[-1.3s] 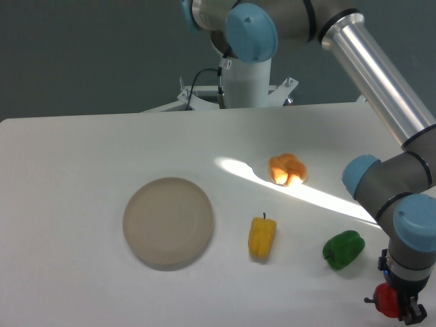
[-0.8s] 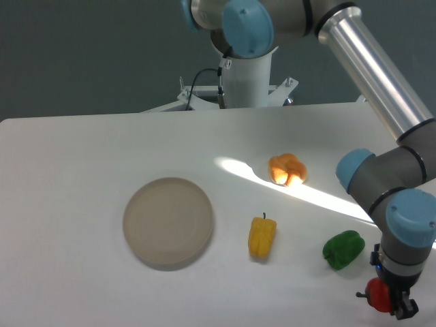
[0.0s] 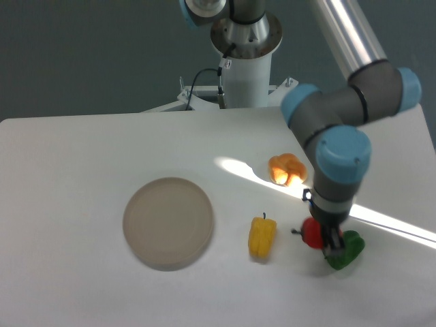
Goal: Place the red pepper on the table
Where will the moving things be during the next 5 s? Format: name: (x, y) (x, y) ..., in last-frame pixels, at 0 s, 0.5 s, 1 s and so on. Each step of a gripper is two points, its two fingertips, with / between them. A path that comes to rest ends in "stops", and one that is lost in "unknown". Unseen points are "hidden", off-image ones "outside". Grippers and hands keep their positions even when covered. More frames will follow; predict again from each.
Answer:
red pepper: (317, 233) (279, 183) (261, 184) (242, 186) (239, 188) (240, 188) stops
gripper: (325, 249)/(319, 225) (286, 195)/(282, 173) (250, 191)/(245, 171) (243, 199)/(238, 180) (244, 200)/(241, 181) (244, 201)/(241, 181) (245, 201)/(241, 181) (247, 201)/(243, 182) (247, 203)/(243, 183) (247, 205)/(243, 181) (251, 209)/(245, 178)

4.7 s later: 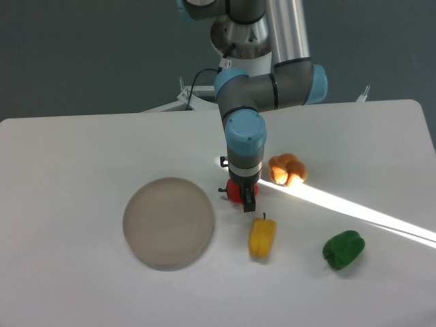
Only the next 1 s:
gripper: (247, 207)/(243, 179) (263, 211)/(256, 179) (310, 223)/(300, 190)

